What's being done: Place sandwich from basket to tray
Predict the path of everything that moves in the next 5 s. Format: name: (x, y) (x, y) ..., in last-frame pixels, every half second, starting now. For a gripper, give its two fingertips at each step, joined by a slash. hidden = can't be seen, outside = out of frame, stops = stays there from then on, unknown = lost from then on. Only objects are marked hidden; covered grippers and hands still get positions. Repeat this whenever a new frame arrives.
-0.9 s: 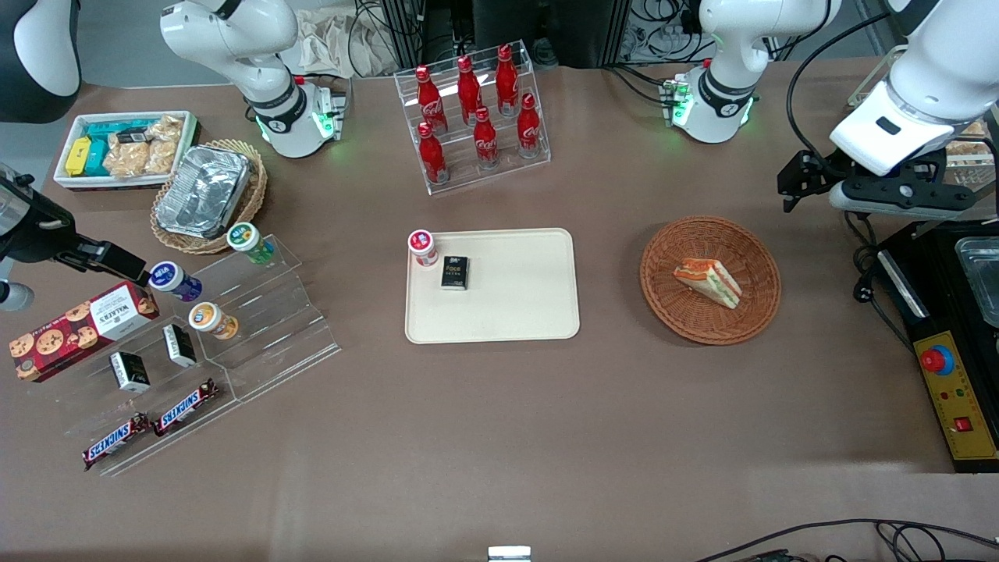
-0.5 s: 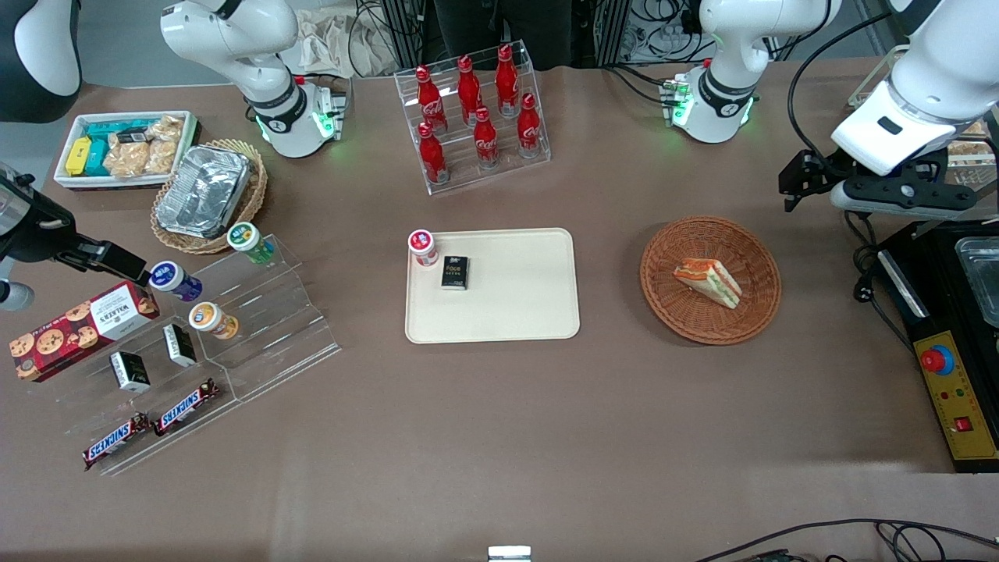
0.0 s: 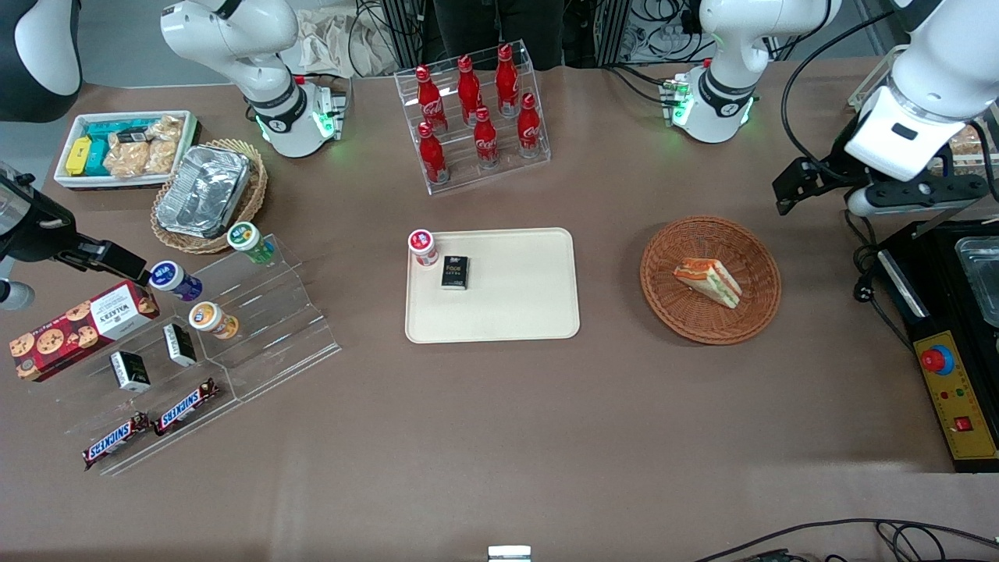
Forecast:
wrapped triangular sandwich: (709, 281) (709, 281) (709, 281) (709, 281) (709, 281) (709, 281) (711, 283) (713, 284) (729, 275) (745, 251) (703, 240)
gripper: (782, 210)/(843, 203) (786, 221)/(830, 190) (777, 223)/(815, 187) (748, 250)/(783, 218) (724, 269)/(753, 239) (713, 283)/(739, 252) (705, 286)/(729, 257) (706, 282)/(720, 265) (728, 285)/(735, 277) (754, 239)/(763, 233) (690, 219)/(700, 216)

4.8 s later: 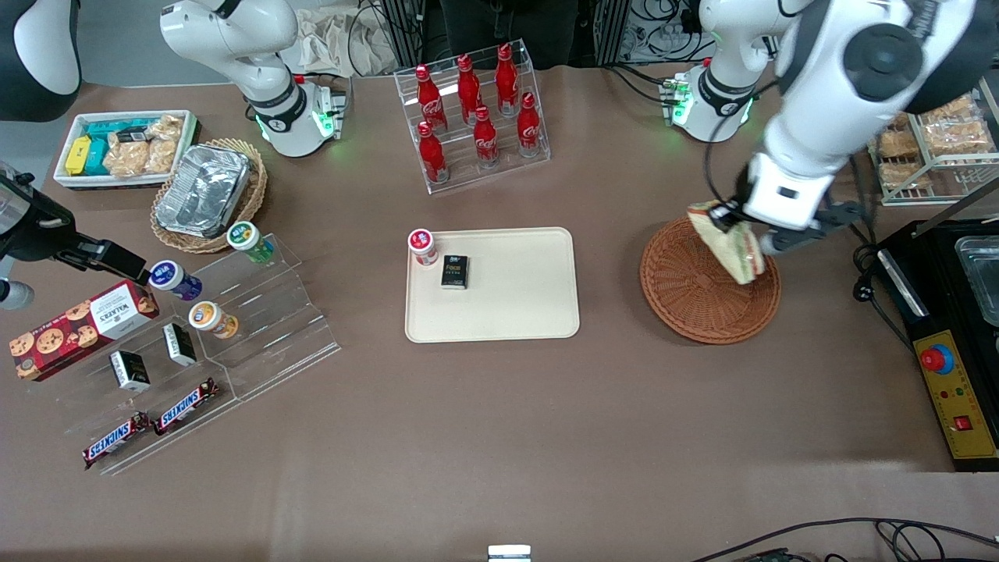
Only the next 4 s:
wrapped triangular sandwich: (729, 244) (656, 234) (604, 239) (578, 265) (562, 279) (558, 278) stops
gripper: (723, 229)/(733, 225) (635, 202)/(646, 200) (587, 204)/(598, 204) (571, 244)/(580, 245) (553, 260)/(561, 262) (545, 264)/(562, 266) (548, 264)/(593, 266) (597, 252)/(653, 252) (744, 240)/(807, 240)

